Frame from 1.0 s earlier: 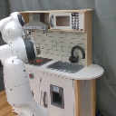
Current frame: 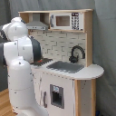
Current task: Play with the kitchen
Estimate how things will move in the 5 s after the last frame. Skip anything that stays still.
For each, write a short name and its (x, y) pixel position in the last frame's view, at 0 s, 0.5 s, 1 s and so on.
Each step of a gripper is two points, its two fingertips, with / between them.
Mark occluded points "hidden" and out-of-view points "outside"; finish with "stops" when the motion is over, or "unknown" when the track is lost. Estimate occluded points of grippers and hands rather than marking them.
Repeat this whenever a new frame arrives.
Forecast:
small silver metal pot: (35, 55) hidden hidden hidden (53, 58) (59, 60) (63, 63) (64, 65) (64, 66) (63, 68) (63, 68)
gripper: (31, 58)/(31, 58) (33, 59)/(33, 59) (35, 57)/(35, 57) (38, 58)/(38, 58) (45, 60)/(45, 60) (52, 63)/(52, 63) (56, 65)/(56, 65) (58, 68)/(58, 68) (57, 69)/(57, 69) (58, 68)/(55, 70) (60, 66)/(53, 71)

